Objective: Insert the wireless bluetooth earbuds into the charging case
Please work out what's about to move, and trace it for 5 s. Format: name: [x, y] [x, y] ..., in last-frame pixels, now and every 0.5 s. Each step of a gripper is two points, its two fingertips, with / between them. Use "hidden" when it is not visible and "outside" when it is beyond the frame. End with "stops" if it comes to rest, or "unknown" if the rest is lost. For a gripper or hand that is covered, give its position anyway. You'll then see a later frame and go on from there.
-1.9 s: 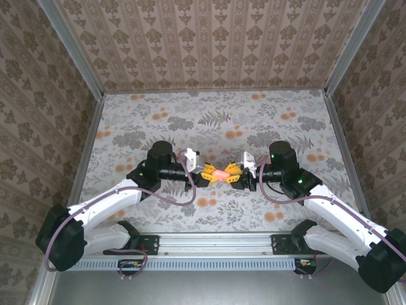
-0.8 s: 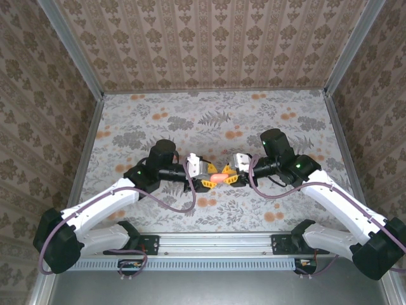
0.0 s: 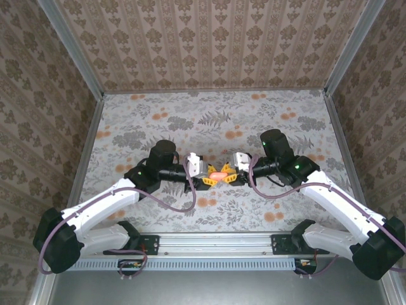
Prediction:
pink charging case: [218, 176] [219, 175] [218, 172] [215, 168] [204, 156] [179, 143] [173, 141] [168, 141] stops
pink earbud: [224, 151] [224, 151] [224, 151] [224, 151] [224, 151] [224, 151] [224, 151] [224, 151] [224, 151] [228, 154] [237, 170]
robot's left gripper: [217, 175]/[217, 182] [217, 175]/[217, 180] [217, 172]/[217, 176] [215, 173]/[216, 177] [204, 162]/[206, 165] [178, 146]/[180, 148] [173, 146]/[175, 148] [167, 145]/[170, 146] stops
robot's right gripper: [222, 179]/[221, 174] [221, 183]/[220, 170] [222, 174]/[223, 162] [225, 165]/[226, 153] [225, 158]/[229, 147] [227, 143]/[237, 142] [225, 149]/[235, 151] [220, 150]/[230, 152] [220, 150]/[227, 151] [225, 154]/[229, 155] [233, 170]/[238, 170]

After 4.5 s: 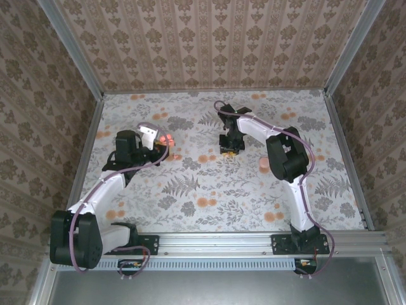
pink charging case: [167, 140] [168, 141] [173, 142] [175, 143] [189, 157] [199, 161] [207, 161] [208, 158] [207, 156] [206, 154] [206, 153]
pink earbud: [228, 154] [237, 170] [237, 172] [238, 172] [237, 172] hidden hidden hidden hidden hidden hidden
robot's left gripper: [167, 146]/[169, 147] [169, 146]/[171, 147] [174, 147]/[177, 148] [175, 148]/[178, 149] [188, 162]/[191, 163] [202, 165]/[204, 168] [206, 165]/[208, 168] [207, 161]/[209, 164] [207, 160]/[209, 162] stops
robot's right gripper: [225, 154]/[230, 155] [233, 170]/[238, 171] [233, 172]/[240, 172] [234, 172]/[238, 172] [234, 170]/[238, 170] [226, 160]/[230, 161] [218, 153]/[221, 154] [214, 152]/[217, 153] [214, 153]/[217, 153] [214, 152]/[218, 153] [211, 150]/[214, 151]

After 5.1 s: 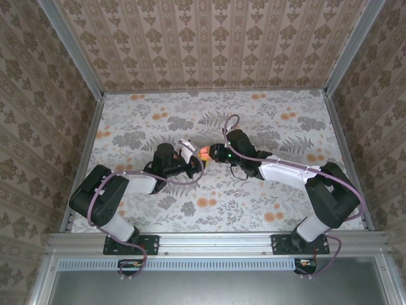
pink charging case: [206, 152] [207, 152] [208, 152] [209, 152] [212, 156] [212, 159] [212, 161] [212, 159] [212, 158] [208, 154] [195, 144]
pink earbud: hidden hidden hidden [213, 154] [216, 158] [216, 161] [216, 163] [216, 162] [215, 161] [211, 156] [199, 146]
robot's left gripper: [207, 157]/[208, 160] [207, 157]/[208, 160] [207, 156]/[208, 159] [209, 154]/[211, 157] [212, 159]/[213, 163] [211, 163]/[211, 167] [211, 164]/[211, 169] [211, 163]/[212, 168] [211, 163]/[211, 167] [208, 157]/[209, 161] [195, 147]/[197, 150]
robot's right gripper: [210, 150]/[214, 151] [208, 149]/[214, 151] [208, 148]/[215, 150] [218, 142]/[226, 142] [229, 149]/[236, 140] [227, 164]/[228, 158] [221, 165]/[221, 161] [219, 164]/[219, 160] [219, 163]/[219, 161] [219, 160]/[221, 153] [221, 153]/[227, 147]

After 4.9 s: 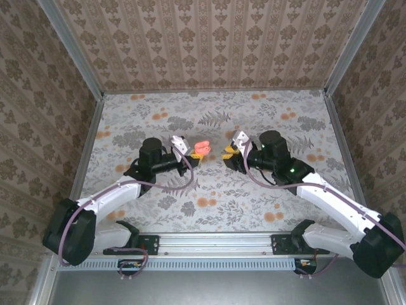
pink charging case: [202, 148] [170, 136] [148, 137] [138, 139] [137, 140] stops
pink earbud: [206, 150] [174, 138] [151, 139] [141, 141] [140, 142] stops
robot's left gripper: [201, 152]/[202, 155] [169, 138]/[172, 140] [147, 143]/[150, 143] [139, 144]/[142, 144] [139, 145]/[142, 145] [139, 145]/[143, 145] stops
robot's right gripper: [222, 156]/[226, 150] [203, 146]/[211, 143] [178, 147]/[187, 144] [170, 157]/[180, 153] [172, 157]/[180, 154] [178, 161]/[184, 158] [197, 177]/[203, 173] [179, 153]/[188, 150] [174, 157]/[184, 154] [171, 157]/[180, 155] [172, 156]/[179, 154]

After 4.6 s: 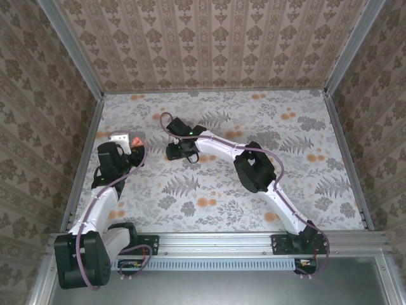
pink charging case: [138, 142] [138, 143] [139, 143] [140, 143] [141, 143] [142, 143] [145, 144] [154, 149] [155, 149] [160, 148] [169, 148]
pink earbud: [141, 144] [142, 144] [142, 144] [143, 144] [145, 144] [145, 144] [148, 145] [158, 150] [158, 150] [164, 150] [172, 149]
robot's left gripper: [140, 147]/[143, 147] [141, 148]/[144, 147] [141, 148]/[144, 148] [142, 148]/[145, 148] [143, 148]/[146, 148] [143, 147]/[146, 147] [145, 147]/[148, 147] [156, 154]/[159, 155] stops
robot's right gripper: [171, 156]/[179, 155] [173, 156]/[179, 154] [176, 157]/[180, 156] [197, 176]/[201, 173] [212, 180]/[214, 175] [218, 188]/[220, 183] [222, 184]/[222, 175] [221, 188]/[220, 177] [220, 191]/[219, 180] [217, 186]/[217, 182] [216, 181]/[217, 178]

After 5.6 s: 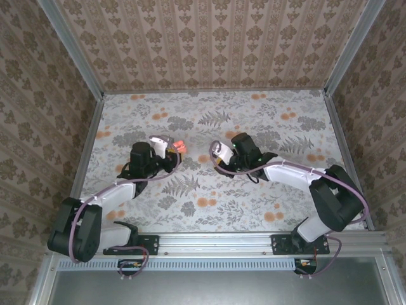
pink charging case: [179, 147] [192, 150] [199, 151] [204, 149] [207, 147] stops
pink earbud: [183, 148] [196, 151] [203, 153] [208, 150] [211, 149] hidden hidden hidden hidden hidden hidden
pink earbud: hidden hidden [215, 153] [214, 146] [213, 142] [211, 141] [208, 143] [205, 145] stops
robot's left gripper: [179, 152]/[182, 153] [196, 157]/[198, 159] [198, 155]/[200, 157] [205, 153]/[206, 155] [208, 151]/[209, 154] [209, 151]/[210, 154] [210, 149]/[211, 152] [211, 151]/[212, 153] stops
robot's right gripper: [215, 166]/[217, 163] [216, 159]/[218, 157] [215, 155]/[217, 153] [214, 150]/[216, 147] [213, 143]/[215, 140] [209, 138]/[211, 135] [207, 143]/[208, 140] [206, 146]/[207, 142] [207, 148]/[208, 144] [203, 149]/[204, 145] [204, 151]/[205, 143]

